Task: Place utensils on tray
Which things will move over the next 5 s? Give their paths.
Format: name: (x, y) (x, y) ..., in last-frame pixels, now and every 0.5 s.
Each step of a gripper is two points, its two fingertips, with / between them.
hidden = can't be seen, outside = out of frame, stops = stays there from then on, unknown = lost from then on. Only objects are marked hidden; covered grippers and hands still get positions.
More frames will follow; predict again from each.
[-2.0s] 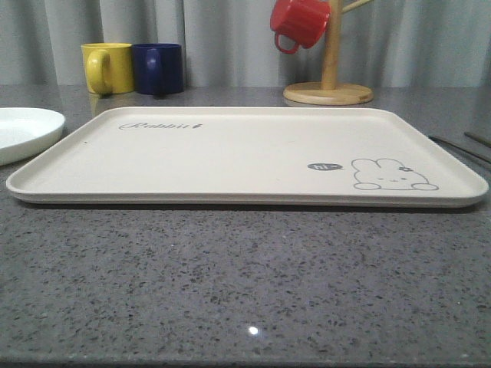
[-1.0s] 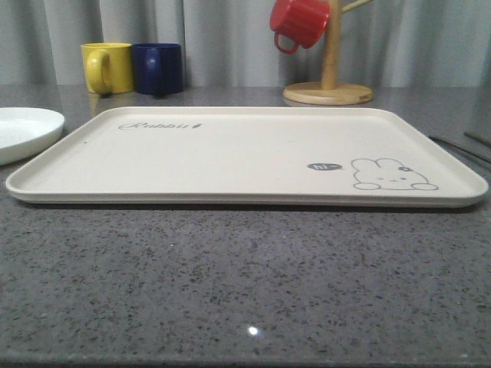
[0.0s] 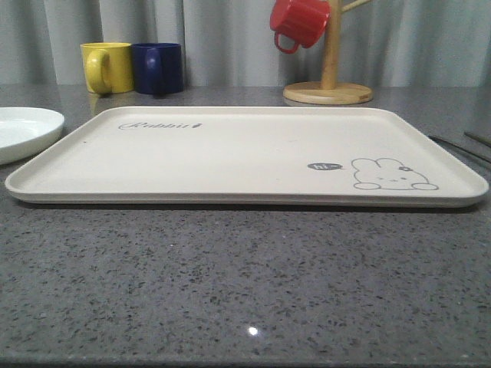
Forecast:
white plate: (21, 135) (21, 135) (21, 135) (21, 135) (17, 103) (37, 29) (138, 96) (171, 146) (173, 148) stops
robot's left gripper: outside outside outside outside outside outside (55, 26)/(56, 25) (74, 79)/(78, 78) (67, 35)/(95, 30) outside outside

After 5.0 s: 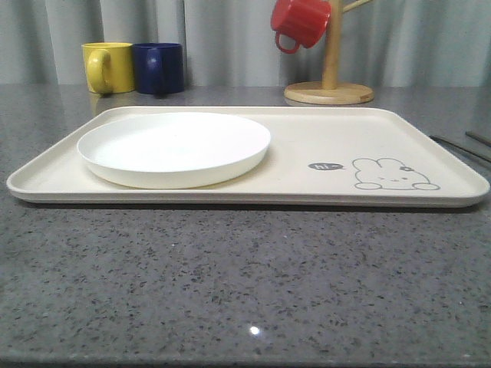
metal fork: (466, 151) (466, 151) (466, 151) (466, 151) (466, 151) (466, 151) (466, 151) (466, 140) (427, 127) (363, 142) (312, 154)
robot's right gripper: outside outside outside outside outside (466, 120)/outside (459, 144)/outside (473, 147)/(479, 148) (438, 41)/(444, 42) (315, 86)/(320, 87) (293, 132)/(299, 133)

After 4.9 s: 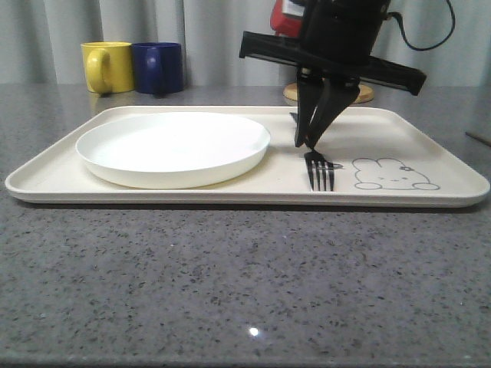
metal chopsticks: (480, 140) (480, 140) (480, 140) (480, 140) (480, 140) (480, 140) (480, 140) (479, 141) (476, 99) (439, 88) (364, 134)
robot's right gripper: (294, 125)/(300, 126) (280, 129)/(312, 137) (372, 40)/(407, 47) outside (489, 114)/outside (484, 132)/outside (484, 132)/outside (487, 142)/outside outside (396, 50)/(405, 52) (332, 103)/(341, 104)

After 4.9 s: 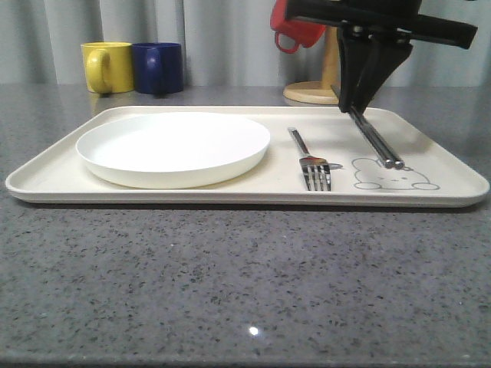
metal chopsticks: (367, 130) (351, 152) (347, 159) stops
robot's right gripper: (337, 94)/(346, 96) (325, 115)/(333, 117) (317, 121)/(344, 126) (417, 55)/(446, 55) outside outside outside outside outside outside (458, 62)/(465, 63)

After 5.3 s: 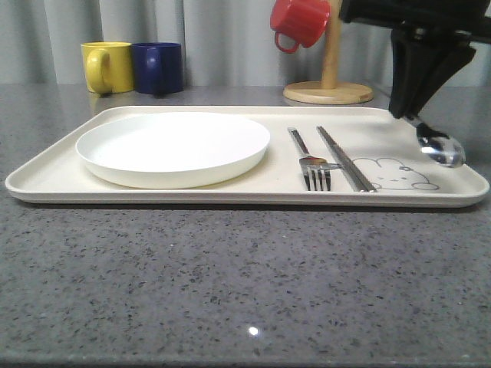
metal spoon: (423, 130) (406, 163) (400, 163) stops
robot's right gripper: (390, 95)/(397, 96) (374, 129)/(390, 132) (389, 82)/(422, 85) outside outside outside outside outside outside stops

